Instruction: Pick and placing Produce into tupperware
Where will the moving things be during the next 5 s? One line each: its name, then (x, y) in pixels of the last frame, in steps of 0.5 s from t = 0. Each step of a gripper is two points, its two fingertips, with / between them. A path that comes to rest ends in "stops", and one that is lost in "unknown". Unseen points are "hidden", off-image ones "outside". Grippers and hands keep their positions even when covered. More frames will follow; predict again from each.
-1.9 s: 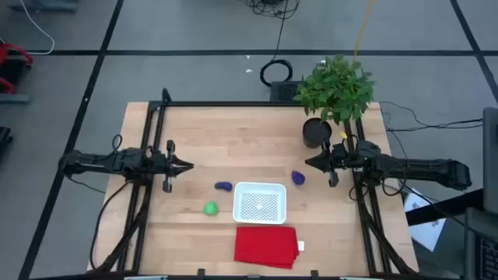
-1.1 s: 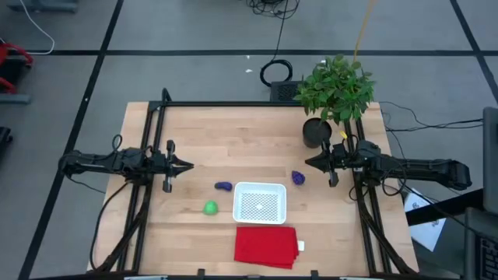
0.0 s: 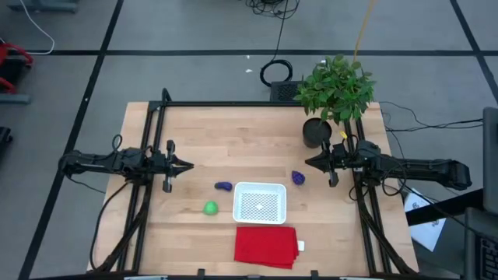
robot's left gripper: (194, 165)/(194, 167) (194, 165)/(194, 167) (194, 165)/(194, 167) (192, 160)/(192, 162) (196, 153)/(196, 153) (212, 160)/(212, 160) (218, 170)/(218, 170) (214, 174)/(214, 174) (219, 175)/(219, 175) (223, 176)/(223, 177) (224, 174)/(222, 187)

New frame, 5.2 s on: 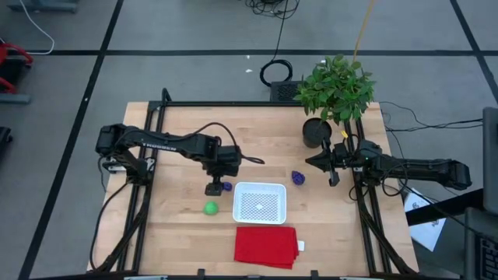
purple toy eggplant: (223, 186) (223, 186) (223, 186) (223, 186) (224, 186) (224, 186) (225, 185) hidden hidden hidden (254, 192)
robot's left gripper: (227, 172)/(223, 188) (228, 174)/(224, 190) (229, 177)/(225, 193) (229, 178)/(225, 194) (230, 178)/(226, 193) (228, 181)/(226, 191) (226, 181)/(225, 188) (233, 175)/(230, 183) (234, 172)/(231, 180) (245, 179)/(242, 188) (256, 181)/(253, 190)

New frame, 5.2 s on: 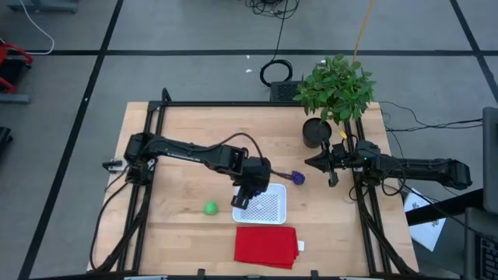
robot's left gripper: (259, 187)/(255, 195) (263, 192)/(260, 201) (262, 196)/(258, 204) (261, 199)/(258, 207) (260, 198)/(257, 206) (260, 200)/(256, 207) (260, 199)/(256, 209) (261, 193)/(256, 206) (259, 188)/(254, 202) (263, 188)/(260, 196) (256, 187)/(256, 188)

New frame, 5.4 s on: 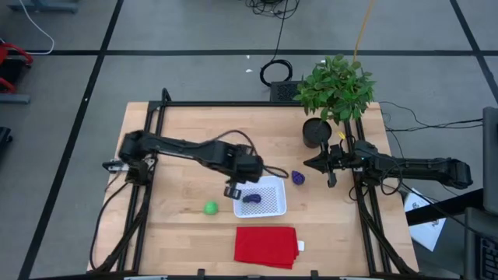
robot's left gripper: (247, 173)/(247, 173) (235, 165)/(235, 165) (219, 164)/(219, 164) (212, 163)/(212, 163) stops

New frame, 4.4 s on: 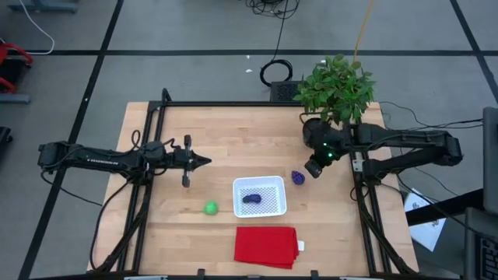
robot's right gripper: (306, 166)/(306, 166) (304, 171)/(304, 171) (292, 170)/(292, 170) (299, 172)/(299, 172) (297, 176)/(302, 171) (293, 181)/(305, 171) (292, 183)/(303, 172) (290, 184)/(301, 174) (291, 181)/(300, 173) (291, 180)/(297, 174) (293, 175)/(299, 168)

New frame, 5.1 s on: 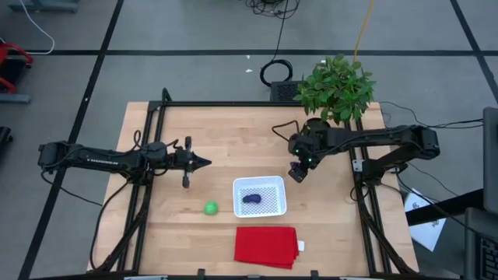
purple toy grapes: (296, 168) (298, 166) (295, 167) (285, 170) (268, 184) hidden hidden (267, 200) stops
robot's right gripper: (294, 174)/(300, 167) (298, 172)/(304, 165) (296, 173)/(301, 165) (283, 177)/(286, 168) (272, 191)/(271, 180) (270, 200)/(267, 190) (267, 204)/(263, 194) (270, 202)/(267, 192) (269, 204)/(266, 194) (269, 206)/(264, 193) (268, 204)/(264, 190)

